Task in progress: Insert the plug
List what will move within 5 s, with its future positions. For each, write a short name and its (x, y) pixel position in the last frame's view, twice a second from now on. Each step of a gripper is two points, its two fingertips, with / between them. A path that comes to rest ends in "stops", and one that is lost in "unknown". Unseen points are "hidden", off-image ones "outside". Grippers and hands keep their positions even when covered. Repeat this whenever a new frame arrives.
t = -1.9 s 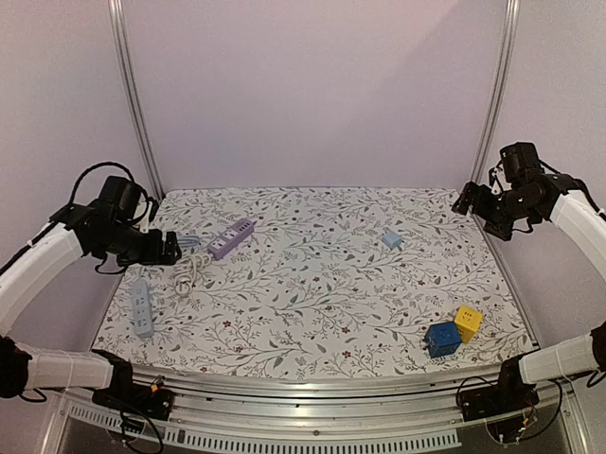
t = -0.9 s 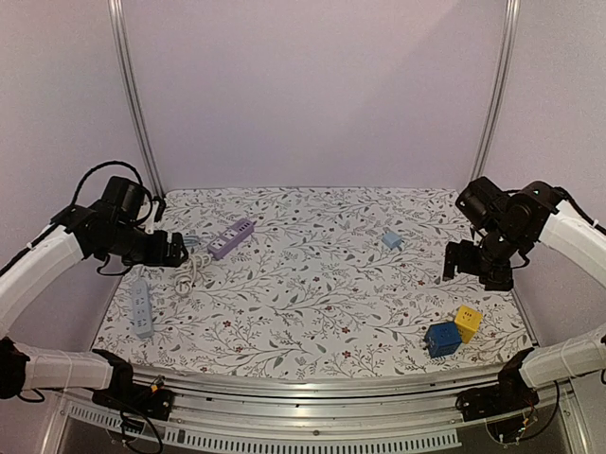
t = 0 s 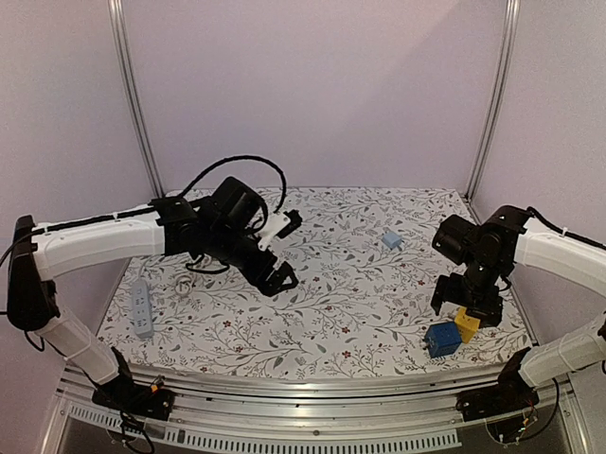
dark blue cube adapter: (442, 339) (442, 339) (442, 339) (443, 339) (446, 339) (448, 339) (446, 339) (438, 336) (406, 302) (369, 272) (340, 258)
robot's left gripper: (271, 259)/(296, 284) (368, 278)/(378, 318) (400, 295)/(409, 335) (428, 300)/(438, 340) (431, 313)/(443, 350) (432, 314)/(448, 351) (433, 320)/(447, 349) (431, 323)/(439, 345) (397, 292)/(407, 318) (340, 254)/(354, 279) (311, 249)/(325, 273)
robot's right gripper: (438, 312)/(478, 325) (444, 310)/(482, 329) (471, 263)/(499, 297) (495, 200)/(524, 236) (495, 202)/(527, 233) (499, 210)/(529, 242) (496, 213)/(527, 245) (493, 217)/(525, 248) (492, 228)/(525, 256) (454, 228)/(488, 252) (388, 219)/(419, 241)

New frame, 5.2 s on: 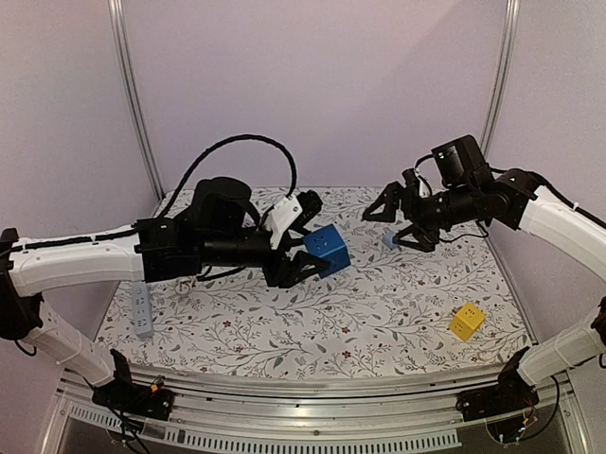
dark blue cube adapter: (327, 251) (335, 252) (343, 250) (343, 247) (339, 246) (335, 245) (336, 244) (346, 247) (352, 251) (355, 254) (359, 256)
robot's left gripper: (314, 239)/(326, 262) (329, 243)/(339, 266) (331, 233)/(342, 257) (331, 230)/(342, 255) (322, 227)/(340, 266) (271, 219)/(296, 257) (227, 212)/(261, 234) (205, 211)/(239, 223) (150, 243)/(186, 243) (110, 278)/(143, 269) (117, 292)/(146, 281)
robot's right gripper: (363, 217)/(391, 240) (336, 220)/(358, 247) (334, 223)/(354, 254) (336, 235)/(351, 258) (331, 247)/(346, 266) (329, 242)/(345, 260) (326, 234)/(343, 250) (336, 243)/(355, 255) (344, 244)/(365, 254) (344, 252)/(365, 260) (348, 254)/(370, 262)

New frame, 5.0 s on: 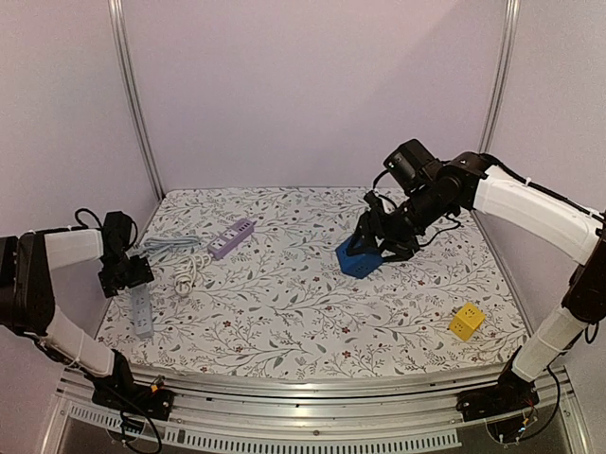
dark blue cube adapter: (359, 256) (361, 257) (361, 258) (361, 258) (361, 254) (368, 254) (375, 254) (377, 250) (365, 242) (345, 239) (324, 253)
pale blue power strip: (142, 308) (142, 308) (146, 307) (158, 302) (200, 293) (234, 301) (268, 309) (280, 313) stops
purple power strip: (231, 238) (231, 238) (231, 238) (234, 237) (261, 227) (306, 238) (350, 248) (365, 251) stops
robot's left gripper: (117, 292)/(146, 281) (130, 291)/(153, 282) (137, 293)/(151, 288) (152, 285)/(165, 281) (205, 272)/(218, 273) (266, 279)/(278, 286) (295, 292)/(305, 301) (289, 274)/(312, 293) (260, 278)/(285, 297) (217, 269)/(245, 283) (170, 253)/(206, 266)
robot's right gripper: (348, 254)/(370, 262) (350, 255)/(372, 263) (350, 256)/(372, 263) (350, 256)/(372, 263) (349, 253)/(371, 259) (354, 254)/(376, 260) (364, 253)/(388, 257) (367, 249)/(391, 252) (358, 242)/(381, 242) (333, 242)/(353, 236) (316, 258)/(336, 250)

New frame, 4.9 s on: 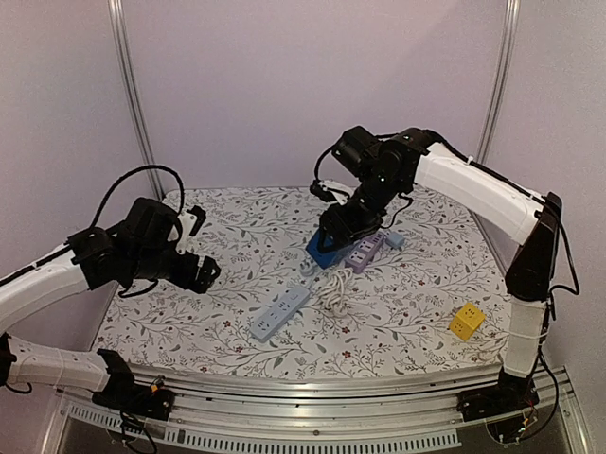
dark blue cube adapter: (328, 247) (314, 269) (304, 284) (297, 291) (291, 294) (289, 294) (289, 294) (288, 295) (287, 297) (288, 297) (297, 300)
robot's left gripper: (184, 257)/(218, 271) (157, 254)/(193, 266) (144, 258)/(180, 268) (132, 254)/(169, 260) stops
robot's right gripper: (320, 251)/(339, 244) (304, 273)/(325, 263) (292, 284)/(312, 273) (287, 300)/(308, 288) (281, 299)/(302, 289) (278, 300)/(299, 291) (279, 298)/(301, 288) (279, 300)/(300, 289) (280, 302)/(300, 289) (282, 304)/(301, 289) (293, 306)/(310, 290)

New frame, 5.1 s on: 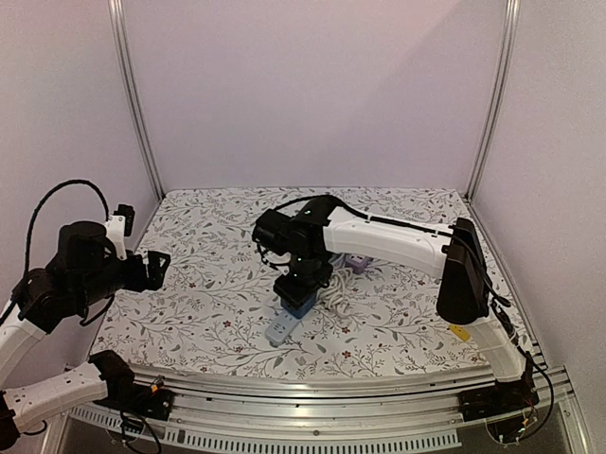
robot's right gripper: (294, 306)/(312, 290) (294, 306)/(312, 289) (293, 305)/(310, 289) (293, 307)/(309, 289) (293, 308)/(309, 291) (294, 310)/(310, 293) (294, 310)/(311, 295) (293, 309)/(310, 293) (293, 308)/(310, 293) (295, 311)/(323, 287) (292, 301)/(323, 279)

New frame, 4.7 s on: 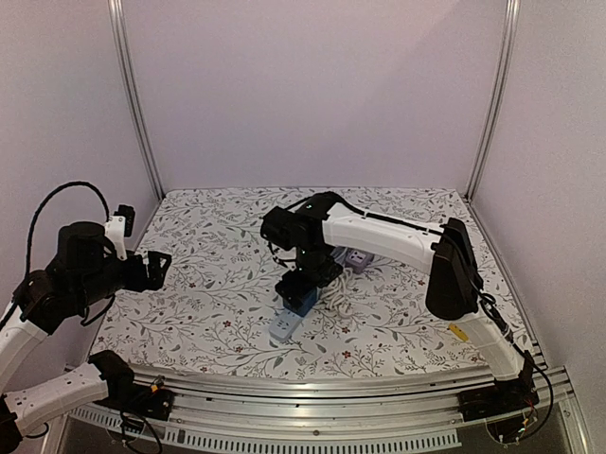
robot's right gripper: (295, 307)/(324, 284) (291, 287)/(323, 266) (324, 270)/(357, 247) (377, 285)/(412, 262) (392, 254)/(425, 239) (388, 243)/(412, 232) (388, 242)/(410, 232) (391, 248)/(411, 240) (390, 246)/(409, 239) (389, 246)/(404, 240) (392, 247)/(403, 242)

